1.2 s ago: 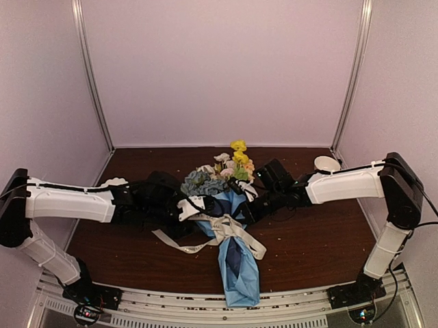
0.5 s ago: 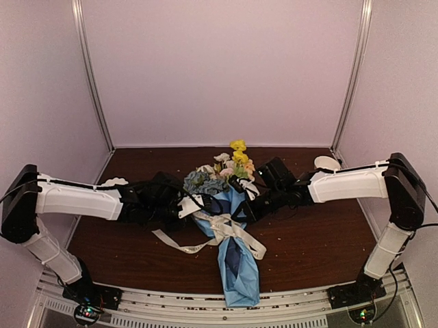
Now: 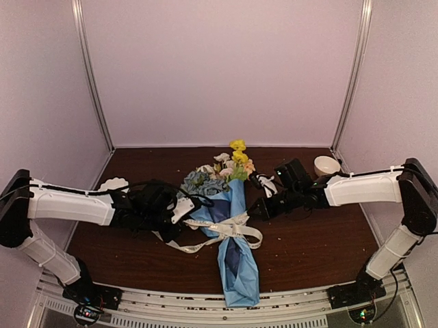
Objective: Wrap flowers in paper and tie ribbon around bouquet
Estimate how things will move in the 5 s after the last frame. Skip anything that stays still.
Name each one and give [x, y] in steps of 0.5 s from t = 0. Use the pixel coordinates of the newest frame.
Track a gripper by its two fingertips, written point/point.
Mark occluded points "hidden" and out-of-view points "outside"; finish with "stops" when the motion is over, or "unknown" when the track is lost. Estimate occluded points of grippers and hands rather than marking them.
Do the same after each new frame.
flower bouquet in blue paper: [225, 219] [220, 214] [210, 215] [210, 215] [210, 215] [210, 215] [213, 213] [217, 211] stops
cream printed ribbon: [216, 232] [220, 233] [207, 233] [205, 232] [202, 232] [203, 231] [207, 234] [211, 234] stops
left gripper: [185, 222]/[183, 225] [178, 232]/[176, 236] [172, 233]/[169, 240] [174, 224]/[171, 230] [175, 215]/[173, 220] [175, 211]/[173, 215] [178, 204]/[176, 207] [181, 206]/[179, 209] [181, 214]/[179, 218] [182, 214]/[177, 221] [187, 218]/[179, 224]
right gripper: [247, 213]/[249, 216] [281, 227]/[283, 229] [286, 227]/[289, 230] [266, 225]/[269, 230] [246, 224]/[249, 229] [246, 224]/[250, 229] [258, 239]/[263, 245] [266, 247]/[270, 253] [265, 244]/[271, 250] [243, 229]/[253, 236] [222, 222]/[235, 228]

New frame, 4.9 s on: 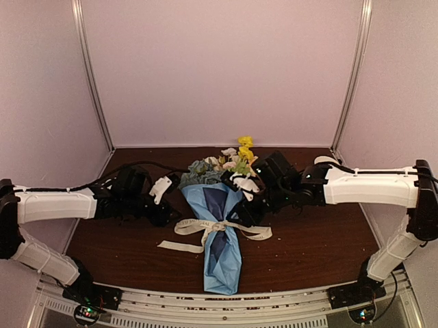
flower bouquet in blue paper: [219, 210] [219, 210] [220, 210] [216, 212] [211, 213] stops
cream printed ribbon: [212, 232] [212, 232] [212, 233] [205, 232] [198, 232] stops
left gripper: [182, 215]/[175, 223] [196, 220]/[190, 226] [209, 224]/[204, 228] [204, 226]/[200, 231] [196, 229]/[192, 233] [192, 228]/[188, 233] [192, 227]/[187, 233] [188, 232]/[184, 236] [183, 244]/[180, 247] [176, 265]/[172, 271] [163, 234]/[158, 244]
right gripper: [227, 218]/[240, 225] [225, 227]/[236, 232] [230, 233]/[237, 238] [231, 235]/[237, 239] [231, 236]/[238, 240] [231, 236]/[238, 241] [231, 236]/[238, 241] [231, 236]/[238, 241] [232, 236]/[239, 241] [249, 229]/[256, 233] [295, 205]/[299, 214]

